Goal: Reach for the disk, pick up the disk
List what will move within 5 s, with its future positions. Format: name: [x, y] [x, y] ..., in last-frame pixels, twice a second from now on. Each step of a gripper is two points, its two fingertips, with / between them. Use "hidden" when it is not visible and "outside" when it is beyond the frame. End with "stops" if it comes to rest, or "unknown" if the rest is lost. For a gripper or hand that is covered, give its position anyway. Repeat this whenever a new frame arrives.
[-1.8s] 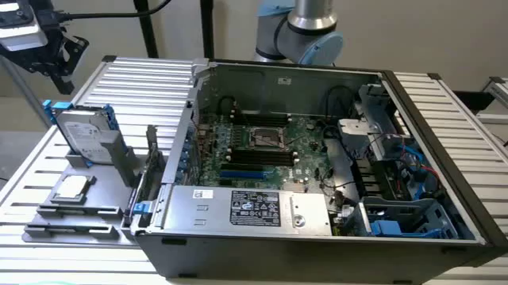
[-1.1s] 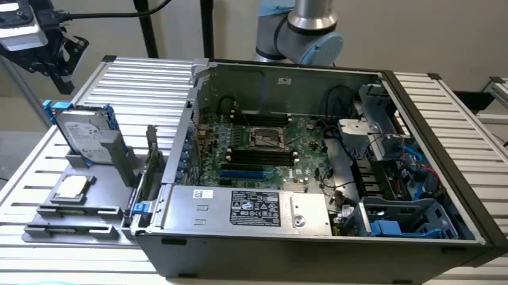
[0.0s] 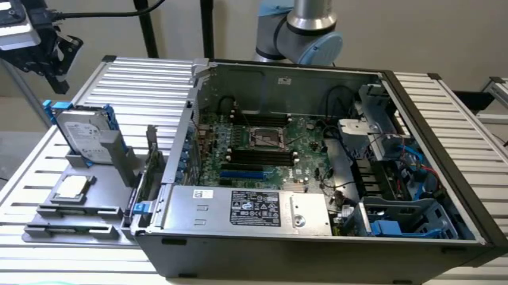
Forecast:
black robot gripper: [60, 93]/[65, 91] [53, 92]/[58, 90] [48, 91]/[53, 89] stops

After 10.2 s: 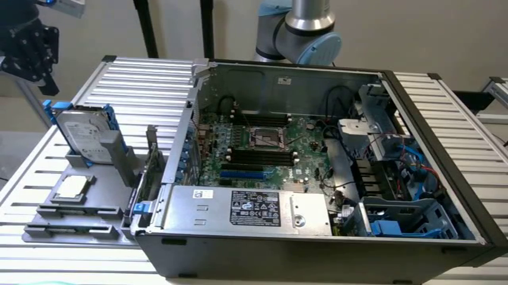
black robot gripper: [50, 95]/[53, 93] [52, 95]/[54, 92] [53, 93]/[56, 91] [51, 95]/[58, 89] [48, 99]/[62, 86] [48, 105]/[65, 87] [50, 109]/[67, 89] [52, 113]/[70, 93] [54, 117]/[72, 97] [57, 121]/[73, 101] [58, 124]/[75, 105]

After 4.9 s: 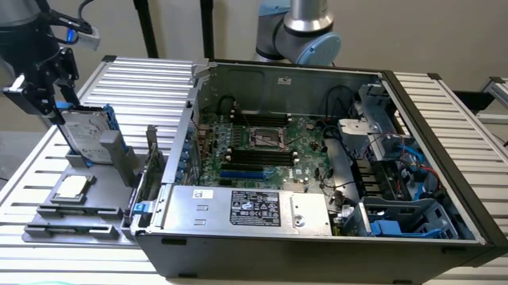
black robot gripper: [58, 123]/[75, 105] [60, 126]/[76, 106] [62, 128]/[77, 108] [62, 129]/[77, 109] [63, 129]/[78, 109] [63, 129]/[78, 109] [65, 128]/[74, 114] [66, 127]/[72, 117] stops

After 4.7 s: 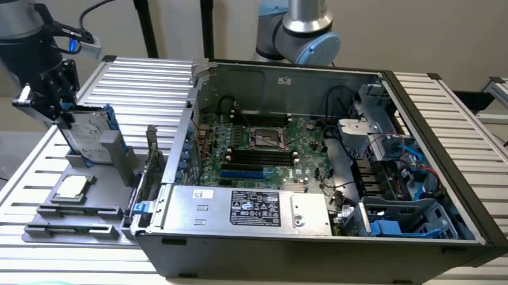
hard disk in blue caddy: [89, 134] [89, 134] [89, 134] [89, 134] [89, 134] [89, 134] [89, 134] [88, 133] [87, 130] [86, 127] [85, 123]
black robot gripper: [66, 127]/[72, 117] [66, 127]/[72, 118] [66, 127]/[71, 119] [67, 127]/[71, 119] [67, 127]/[71, 120] [67, 127]/[71, 120] [67, 127]/[71, 120] [66, 126]/[70, 118] [64, 123]/[68, 115] [63, 120]/[66, 112] [61, 116]/[65, 108]

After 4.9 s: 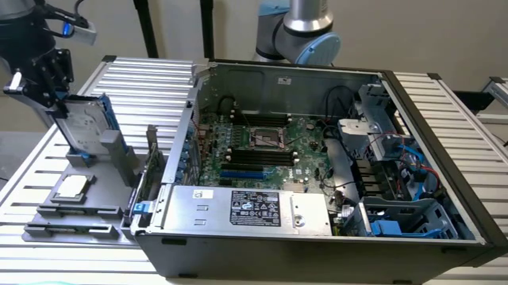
hard disk in blue caddy: [85, 125] [84, 116] [84, 106] [83, 97] [83, 87] [88, 76] [95, 64] [106, 51] [116, 41] [128, 36] [143, 35]
black robot gripper: [61, 118]/[65, 110] [59, 107]/[63, 99] [57, 97]/[61, 89] [55, 86]/[59, 78] [53, 76]/[58, 68] [58, 63]/[63, 56] [66, 50]/[70, 43] [75, 36]/[79, 29] [86, 22]/[90, 15] [99, 15]/[103, 8] [114, 13]/[118, 6]

